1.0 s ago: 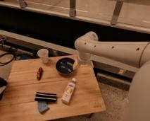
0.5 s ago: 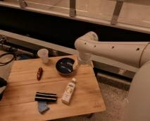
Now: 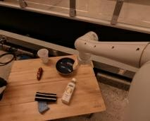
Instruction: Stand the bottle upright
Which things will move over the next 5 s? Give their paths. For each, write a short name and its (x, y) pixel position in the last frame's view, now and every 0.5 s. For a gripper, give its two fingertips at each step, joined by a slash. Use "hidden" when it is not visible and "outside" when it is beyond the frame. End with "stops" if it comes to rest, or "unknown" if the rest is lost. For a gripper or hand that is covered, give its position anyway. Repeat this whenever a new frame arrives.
robot's right gripper: (75, 69)/(91, 67) (75, 69)/(91, 67) (75, 69)/(91, 67) (72, 73)/(88, 70) (70, 76)/(86, 72) (70, 79)/(85, 75) (69, 81)/(84, 76) (69, 82)/(83, 77) (69, 81)/(84, 78) stops

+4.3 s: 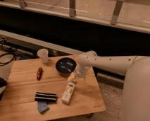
white labeled plastic bottle: (69, 92) (70, 92) (70, 92) (71, 93) (71, 93) (72, 93) (73, 94) (73, 94) (74, 94) (75, 94) (75, 95)
robot's right gripper: (69, 81)/(83, 79) (68, 82)/(82, 79) (67, 82)/(81, 78) (67, 82)/(81, 78) (66, 81)/(81, 77) (67, 81)/(81, 78) (67, 81)/(81, 78) (67, 81)/(81, 78) (66, 83)/(80, 79) (68, 84)/(79, 81) (72, 83)/(75, 82)

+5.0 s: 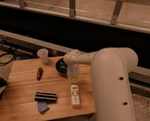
white labeled plastic bottle: (75, 95) (75, 93) (74, 91) (74, 89) (74, 87) (73, 85) (73, 83) (72, 81) (72, 79) (71, 77) (71, 75)
robot's right gripper: (72, 83)/(75, 82) (72, 80)/(73, 80) (71, 78)/(73, 78) (71, 75)/(72, 74) (71, 72)/(72, 72) (71, 68)/(72, 68) (70, 66)/(72, 65) (70, 65)/(71, 64) (70, 64)/(71, 63) (70, 63)/(71, 62) (70, 62)/(71, 62)

